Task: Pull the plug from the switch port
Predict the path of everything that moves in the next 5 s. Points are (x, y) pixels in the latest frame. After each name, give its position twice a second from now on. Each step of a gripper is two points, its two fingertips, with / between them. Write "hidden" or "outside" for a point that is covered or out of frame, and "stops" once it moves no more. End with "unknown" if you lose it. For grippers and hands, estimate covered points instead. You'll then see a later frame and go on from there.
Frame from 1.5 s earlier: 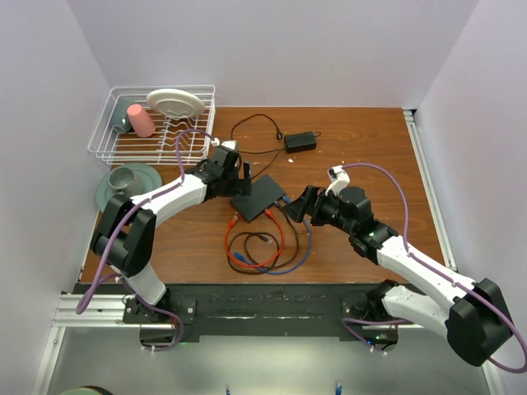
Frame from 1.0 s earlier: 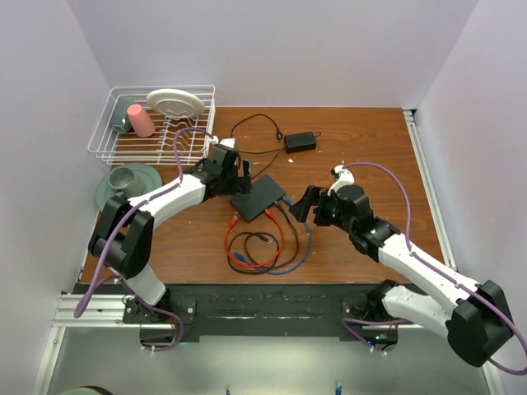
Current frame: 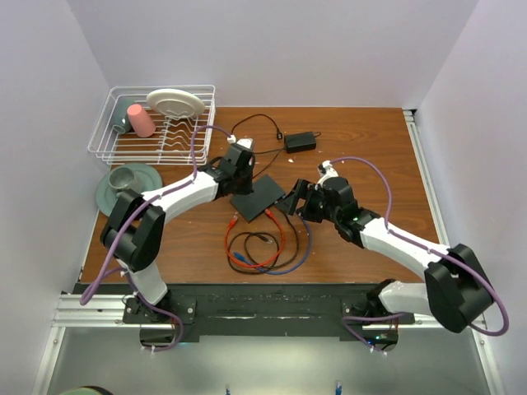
robot's right gripper: (277, 204)/(296, 209) (276, 207)/(287, 211) (273, 212)/(282, 214) (270, 208)/(279, 210) (270, 211)/(279, 213) (267, 208)/(275, 209) (268, 209)/(274, 209) (264, 208)/(270, 208) stops

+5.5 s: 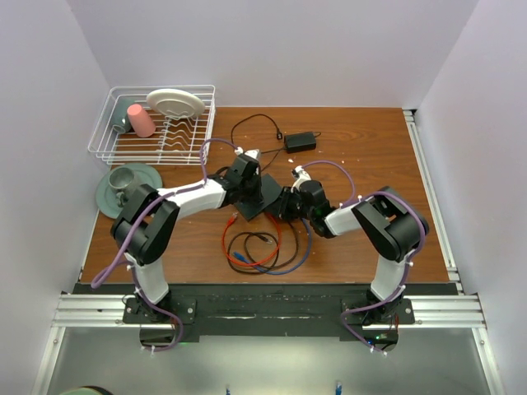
robot's left gripper: (263, 200)/(263, 200) (265, 199)/(265, 199) (273, 197)/(273, 197) (266, 201)/(266, 201) (260, 211)/(260, 211) (266, 221)/(266, 221) (261, 205)/(267, 206) (242, 193)/(267, 198) (239, 192)/(260, 203) (224, 184)/(248, 192) (243, 193)/(261, 211)
robot's right gripper: (268, 209)/(270, 210) (268, 210)/(270, 210) (273, 216)/(275, 216) stops

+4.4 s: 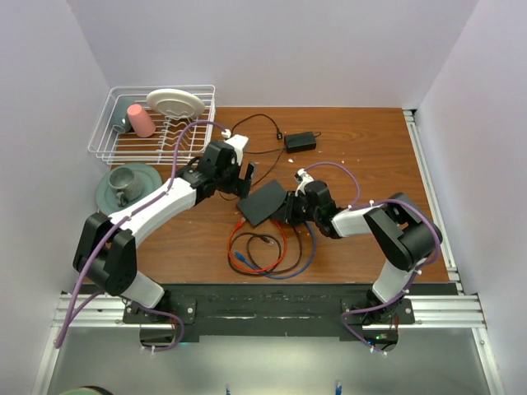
robot's left gripper: (225, 179)/(249, 188) (239, 192)/(258, 208) (247, 192)/(263, 211) (255, 195)/(269, 214) (255, 198)/(268, 215) (261, 201)/(261, 201) (263, 198)/(263, 198) (273, 211)/(273, 211) (276, 204)/(276, 204) (276, 200)/(276, 200) (276, 199)/(276, 199)
robot's right gripper: (273, 217)/(275, 217) (274, 217)/(275, 217) (273, 217)/(275, 217) (273, 217)/(275, 217) (273, 217)/(275, 217) (273, 217)/(275, 217) (273, 217)/(275, 217) (274, 217)/(275, 217) (274, 218)/(275, 218) (275, 221)/(277, 221) (279, 226)/(281, 226)

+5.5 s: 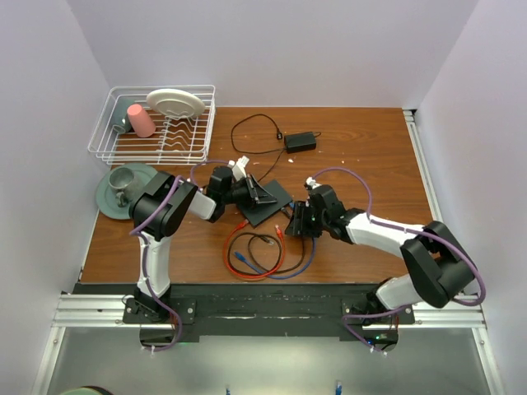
red ethernet cable: (254, 251) (254, 251) (254, 251) (254, 251) (254, 251) (258, 251) (279, 192) (335, 174) (342, 181) stops
robot's right gripper: (286, 231)/(296, 232) (286, 215)/(296, 216) (282, 226)/(292, 224) (275, 234)/(286, 232) (276, 230)/(284, 228) (284, 227)/(284, 227) (317, 159)/(318, 159) (379, 158)/(380, 158) (363, 172)/(376, 181) (289, 209)/(302, 210) (279, 210)/(290, 211)

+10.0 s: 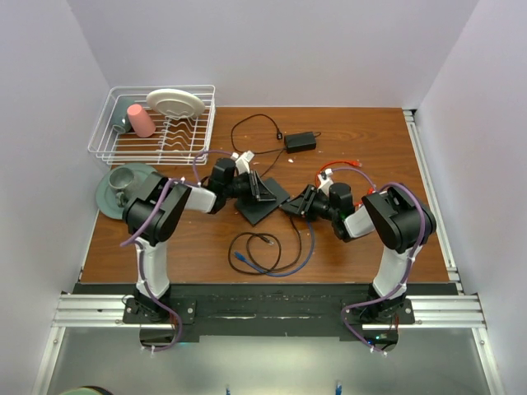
robot's left gripper: (275, 198)/(275, 197) (265, 180)/(265, 180) (269, 188)/(269, 188) (280, 197)/(280, 197) stops
robot's right gripper: (282, 205)/(287, 208) (284, 211)/(287, 212) (286, 202)/(292, 205) (286, 198)/(291, 200) (285, 199)/(291, 201) (290, 191)/(295, 193) (292, 192)/(297, 194) (287, 195)/(292, 197) (288, 197)/(292, 199) stops

